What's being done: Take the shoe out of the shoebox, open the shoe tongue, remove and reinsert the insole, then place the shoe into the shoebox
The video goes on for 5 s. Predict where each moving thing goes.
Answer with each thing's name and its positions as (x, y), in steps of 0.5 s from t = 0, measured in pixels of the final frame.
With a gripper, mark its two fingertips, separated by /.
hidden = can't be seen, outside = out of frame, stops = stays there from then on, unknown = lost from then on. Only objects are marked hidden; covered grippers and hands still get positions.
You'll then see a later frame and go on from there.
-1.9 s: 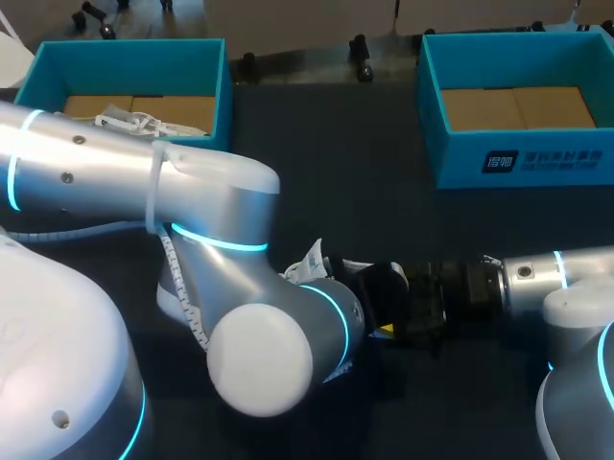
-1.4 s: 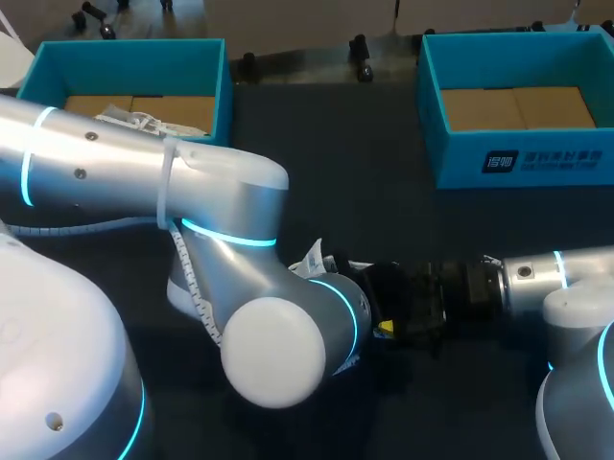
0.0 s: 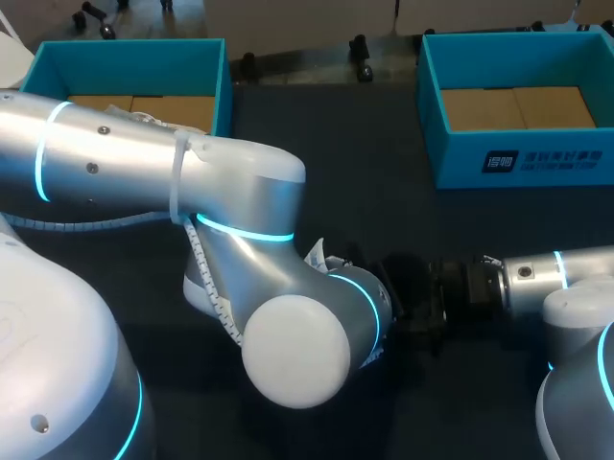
robot's left gripper: (388, 276)/(389, 280) (375, 275)/(383, 294) (369, 276)/(376, 296) (369, 278)/(376, 296) (371, 278)/(379, 296) (376, 276)/(383, 291) (379, 275)/(381, 279) (388, 265)/(390, 268) (400, 249)/(402, 252) (427, 231)/(429, 234) (450, 201)/(452, 204)

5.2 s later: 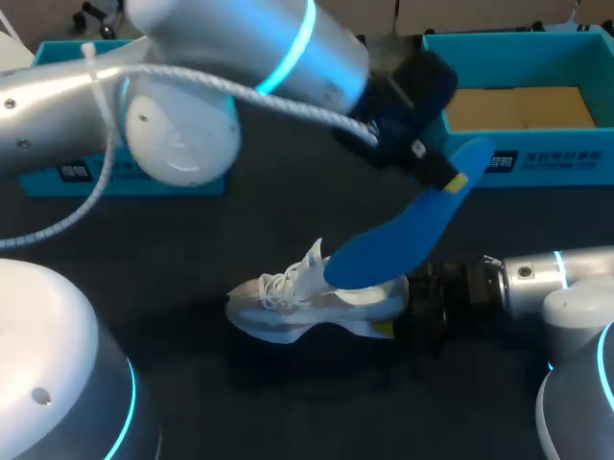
blue and black insole: (412, 226) (397, 208) (396, 187) (408, 147) (396, 118) (375, 106) (369, 94) (349, 93) (306, 107) stops
robot's left gripper: (460, 181)/(461, 184) (441, 153)/(443, 156) (435, 151)/(437, 153) (457, 96)/(458, 98) (428, 54)/(429, 56) (404, 24)/(404, 26) (393, 20)/(393, 23) (368, 1)/(368, 4) (315, 17)/(314, 19) (313, 12)/(313, 14) (314, 10)/(314, 12)

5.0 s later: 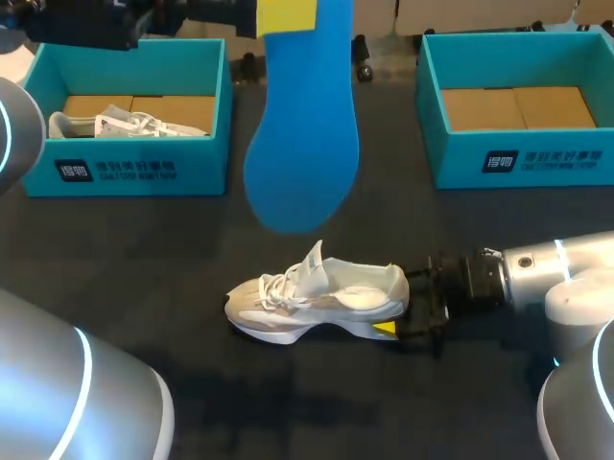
robot's right gripper: (374, 327)/(373, 283) (391, 327)/(389, 284) (394, 316)/(393, 275) (382, 305)/(387, 264) (374, 305)/(380, 265) (370, 315)/(378, 272) (371, 310)/(377, 266) (368, 287)/(371, 245) (360, 293)/(364, 253) (358, 299)/(362, 271) (359, 286)/(360, 284)

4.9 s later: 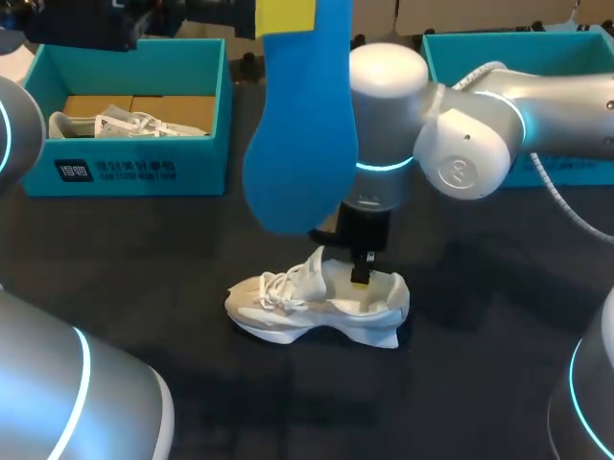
white sneaker: (319, 303) (313, 287) (304, 279) (301, 275) (317, 284) (326, 289) (330, 294) (333, 299) (337, 304) stops
robot's right gripper: (359, 288)/(360, 283) (355, 276)/(356, 275) (344, 279)/(346, 278) (344, 282)/(345, 281) (353, 301)/(355, 301) (356, 313)/(358, 313) (360, 326)/(362, 325) (357, 329)/(369, 329) (335, 317)/(384, 318) (345, 299)/(393, 297) (354, 262)/(397, 270)

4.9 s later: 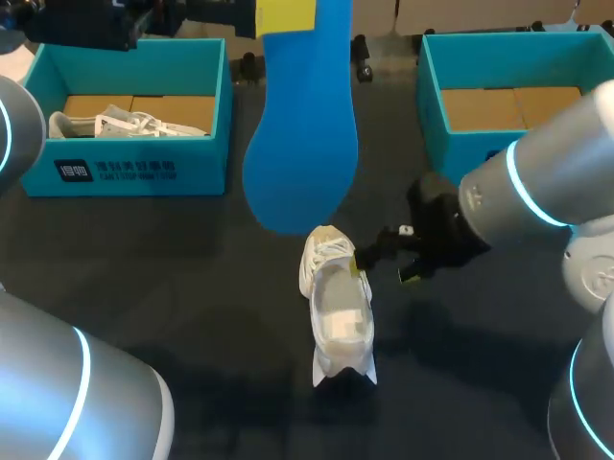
blue and black insole: (304, 106) (304, 106) (304, 106) (304, 106) (304, 106) (299, 88) (292, 66) (287, 64) (287, 85) (289, 86) (291, 81)
robot's left gripper: (313, 10)/(313, 13) (313, 10)/(313, 12) (313, 10)/(313, 12) (313, 10)/(313, 12) (313, 10)/(313, 12) outside/(312, 1) (297, 22)/(297, 28) (272, 55)/(273, 61) (276, 92)/(277, 96) (279, 129)/(280, 131) (282, 137)/(282, 137)
robot's right gripper: (353, 271)/(398, 276) (372, 238)/(406, 249) (387, 227)/(408, 243) (386, 195)/(401, 217) (395, 178)/(398, 208) (393, 173)/(396, 204) (393, 173)/(397, 204) (393, 173)/(397, 204) (394, 169)/(397, 203) (396, 159)/(399, 198) (396, 159)/(399, 198)

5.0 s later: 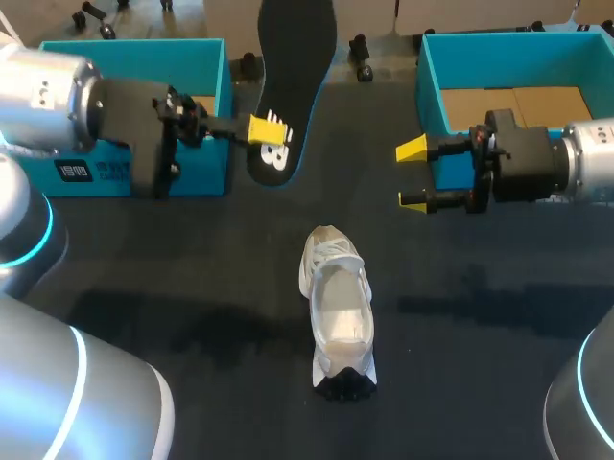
blue and black insole: (291, 81) (292, 127) (301, 147) (311, 161) (320, 166) stops
robot's left gripper: (282, 137)/(282, 137) (289, 168)/(289, 168) (291, 178)/(291, 178) (312, 198)/(312, 198) (323, 201)/(323, 202) (328, 201)/(328, 202) stops
robot's right gripper: (396, 159)/(399, 198) (396, 158)/(399, 198) (396, 159)/(399, 198) (396, 158)/(399, 197) (380, 140)/(383, 181) (360, 134)/(365, 177) (341, 130)/(348, 172) (330, 146)/(334, 166) (326, 144)/(330, 161) (324, 147)/(326, 158) (325, 148)/(326, 156)

